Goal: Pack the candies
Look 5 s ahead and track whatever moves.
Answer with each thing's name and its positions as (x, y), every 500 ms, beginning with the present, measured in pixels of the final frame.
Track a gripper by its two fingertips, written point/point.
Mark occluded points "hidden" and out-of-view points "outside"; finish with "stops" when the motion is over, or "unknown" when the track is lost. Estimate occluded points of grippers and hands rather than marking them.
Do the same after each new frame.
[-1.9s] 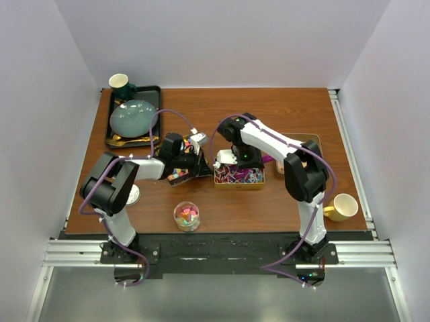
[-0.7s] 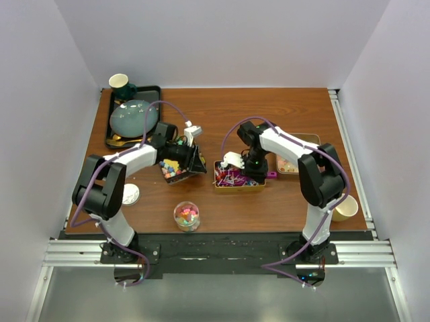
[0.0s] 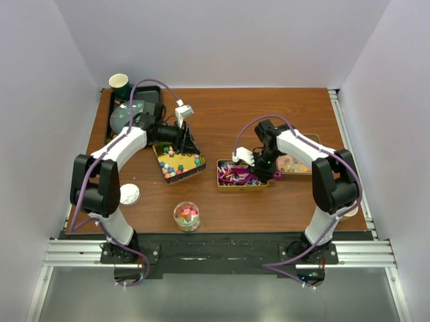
purple scoop: (253, 176) (254, 172) (245, 175) (230, 182) (215, 190) (207, 192) (206, 190) (208, 187) (208, 187) hidden (187, 163)
robot's left gripper: (198, 149)/(200, 152) (194, 149)/(197, 152) (175, 141)/(183, 146) (145, 140)/(157, 144) (132, 141)/(147, 144) (130, 145)/(147, 148) (130, 143)/(146, 146) (127, 145)/(144, 147) (129, 145)/(145, 148) (160, 154)/(160, 154) (171, 159)/(171, 159)
robot's right gripper: (263, 181)/(262, 177) (261, 181)/(261, 177) (256, 165)/(256, 160) (243, 183)/(242, 178) (238, 187)/(235, 182) (226, 182)/(223, 178) (227, 176)/(223, 171) (226, 174)/(222, 169) (225, 174)/(220, 170) (218, 161)/(216, 155) (202, 157)/(200, 151)

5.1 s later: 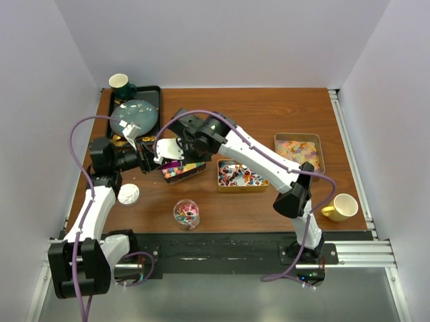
purple scoop: (188, 161) (238, 155) (263, 160) (263, 162) (261, 164) (257, 167) (251, 172) (244, 176) (237, 181) (231, 178) (226, 172)
tin of lollipops: (243, 175) (243, 175) (243, 175) (243, 175) (243, 175) (243, 175) (239, 177) (234, 180) (229, 182) stops
robot's left gripper: (170, 158)/(170, 158) (170, 148)/(173, 150) (186, 163)/(190, 165) (191, 165)/(194, 166) (196, 165)/(199, 166) (198, 165)/(199, 166) (198, 165)/(200, 166) (198, 165)/(200, 166) (195, 168)/(197, 169) (193, 161)/(195, 163) (178, 146)/(181, 147)
robot's right gripper: (201, 157)/(200, 151) (252, 156)/(251, 150) (280, 156)/(279, 150) (285, 153)/(283, 148) (278, 157)/(276, 152) (274, 158)/(272, 153) (269, 161)/(267, 156) (254, 175)/(253, 171) (252, 185)/(251, 181) (251, 184)/(250, 180) (251, 169)/(250, 164)

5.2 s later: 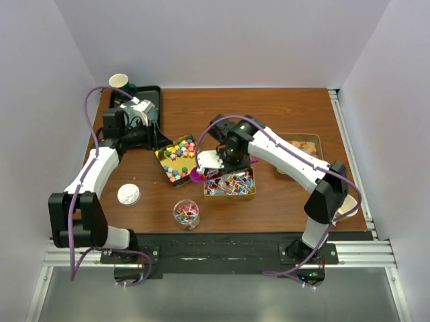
purple scoop: (223, 170) (211, 186) (212, 188) hidden (228, 174) (234, 141) (238, 149) stops
robot's left gripper: (167, 139)/(172, 141) (156, 138)/(162, 140) (155, 137)/(162, 140) (154, 138)/(161, 140) (162, 143)/(168, 146) (166, 155)/(175, 162) (140, 157)/(158, 166) (119, 179)/(137, 192) (119, 189)/(135, 199) stops
robot's right gripper: (241, 167)/(239, 162) (230, 175)/(228, 170) (230, 175)/(227, 170) (233, 178)/(230, 174) (248, 178)/(247, 172) (248, 151)/(250, 147) (251, 161)/(252, 148) (231, 148)/(239, 129) (228, 154)/(234, 137) stops

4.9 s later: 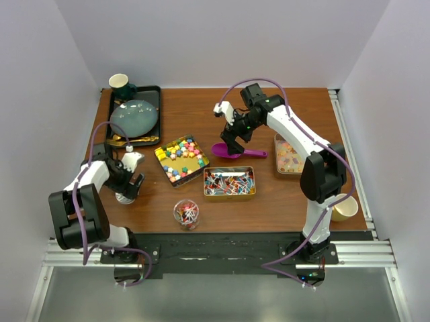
round silver lid: (126, 193) (133, 180) (164, 189) (183, 202) (186, 208) (188, 210) (189, 208) (188, 208) (188, 209) (189, 212) (191, 216)
robot's left gripper: (118, 187)/(135, 197) (124, 179)/(138, 189) (171, 177)/(174, 197) (185, 192)/(184, 213) (188, 198)/(186, 219) (189, 199)/(187, 221) (190, 195)/(189, 218) (160, 172)/(171, 193) (128, 156)/(151, 160) (123, 155)/(147, 159) (124, 153)/(148, 157)
robot's right gripper: (229, 154)/(234, 136) (229, 155)/(235, 138) (243, 153)/(255, 137) (255, 161)/(268, 144) (256, 163)/(269, 146) (254, 164)/(267, 146) (255, 164)/(267, 147) (226, 165)/(228, 158) (194, 208)/(194, 208) (192, 219)/(192, 219) (188, 214)/(188, 214)

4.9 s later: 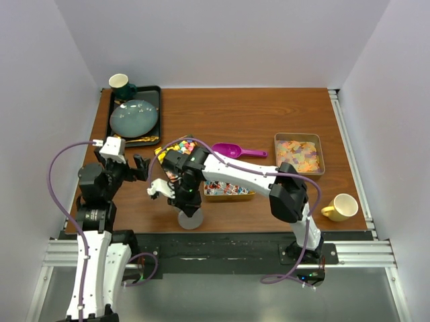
round silver lid: (191, 217) (191, 207) (193, 196) (196, 187) (198, 184) (199, 183) (199, 181) (197, 180) (196, 174) (195, 169) (193, 168)
robot's left gripper: (124, 154)/(148, 158) (126, 152)/(150, 157) (126, 152)/(150, 157) (128, 152)/(152, 157) (129, 151)/(152, 156) (124, 151)/(148, 156) (123, 152)/(147, 156) (124, 153)/(147, 157) (129, 153)/(150, 157) (158, 156)/(169, 172) (185, 161)/(187, 181)
robot's right gripper: (189, 216)/(189, 216) (191, 204)/(191, 204) (191, 184)/(191, 184) (210, 200)/(211, 191) (209, 194)/(205, 177) (209, 195)/(200, 185) (209, 186)/(203, 180) (207, 182)/(205, 180) (212, 178)/(210, 176) (205, 177)/(204, 174) (202, 173)/(202, 170)

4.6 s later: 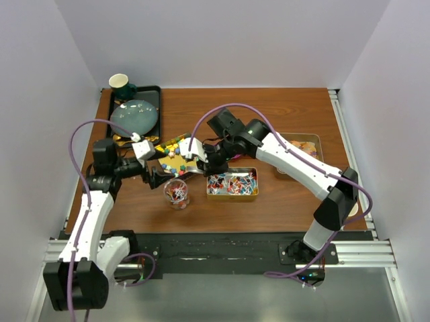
round silver lid: (195, 169) (192, 168) (188, 168) (186, 168) (198, 193) (201, 211) (202, 214) (204, 216) (205, 214) (200, 157) (210, 143)
robot's left gripper: (167, 155)/(175, 174) (187, 161)/(188, 180) (188, 162)/(189, 175) (188, 166)/(188, 174) (181, 166)/(182, 172) (165, 151)/(171, 160) (159, 151)/(167, 159) (154, 153)/(163, 160) (156, 155)/(166, 164) (158, 142)/(170, 160) (174, 145)/(178, 135)
robot's right gripper: (204, 175)/(203, 172) (202, 172)/(201, 169) (199, 174)/(198, 170) (197, 172)/(197, 168) (196, 169)/(195, 156) (208, 189)/(207, 179) (212, 220)/(209, 215) (212, 226)/(208, 222) (214, 223)/(214, 223) (212, 164)/(212, 164) (210, 152)/(210, 152)

